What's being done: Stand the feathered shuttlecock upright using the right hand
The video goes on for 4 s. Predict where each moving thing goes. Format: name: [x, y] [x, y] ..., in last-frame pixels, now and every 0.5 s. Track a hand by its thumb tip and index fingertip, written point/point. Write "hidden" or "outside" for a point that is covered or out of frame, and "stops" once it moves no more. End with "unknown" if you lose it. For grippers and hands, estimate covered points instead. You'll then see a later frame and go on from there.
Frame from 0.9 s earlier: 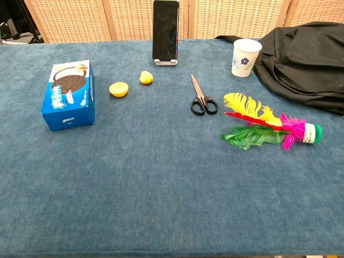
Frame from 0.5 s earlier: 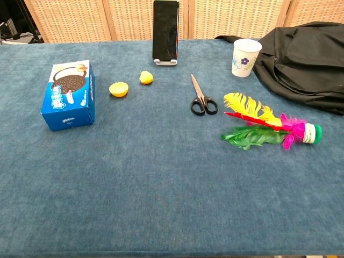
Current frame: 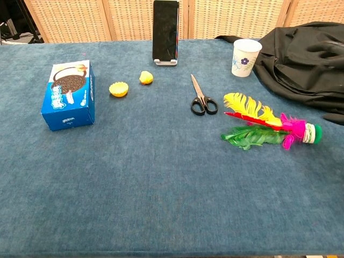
colorful feathered shuttlecock: [270, 125] [270, 125] [270, 125] [270, 125] [269, 125] [224, 104] [222, 105] [233, 104] [235, 103]
black and white robot hand: [324, 117]/[308, 49] [270, 125]/[258, 90] [246, 127]/[238, 111] [243, 120]/[242, 113] [242, 115]/[241, 111] [223, 77]/[223, 56] [235, 85]/[236, 47] [263, 101]/[239, 44] outside

